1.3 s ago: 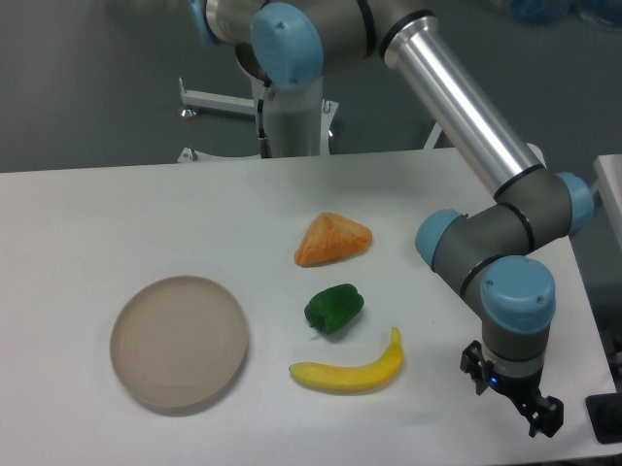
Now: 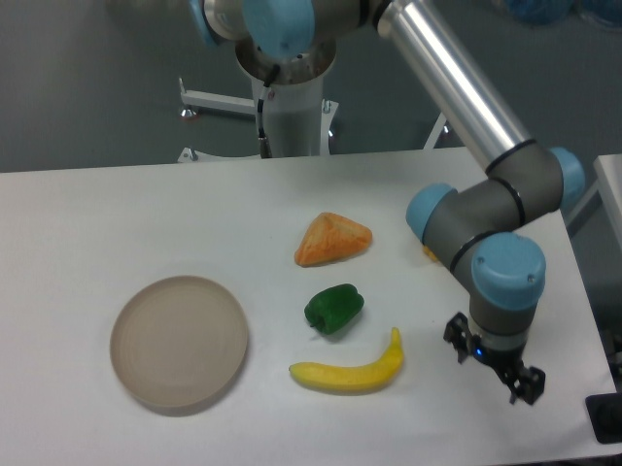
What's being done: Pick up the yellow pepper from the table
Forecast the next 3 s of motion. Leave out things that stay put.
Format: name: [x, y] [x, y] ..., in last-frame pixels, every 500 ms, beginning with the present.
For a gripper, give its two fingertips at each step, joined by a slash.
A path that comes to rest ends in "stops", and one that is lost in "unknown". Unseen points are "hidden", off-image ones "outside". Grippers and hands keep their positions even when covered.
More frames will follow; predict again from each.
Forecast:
robot gripper: [461, 362]/[513, 402] [449, 281]/[499, 320] [450, 231]/[491, 272] [442, 217]/[481, 256] [440, 212]/[474, 247] [443, 214]/[471, 244] [445, 217]/[467, 240]

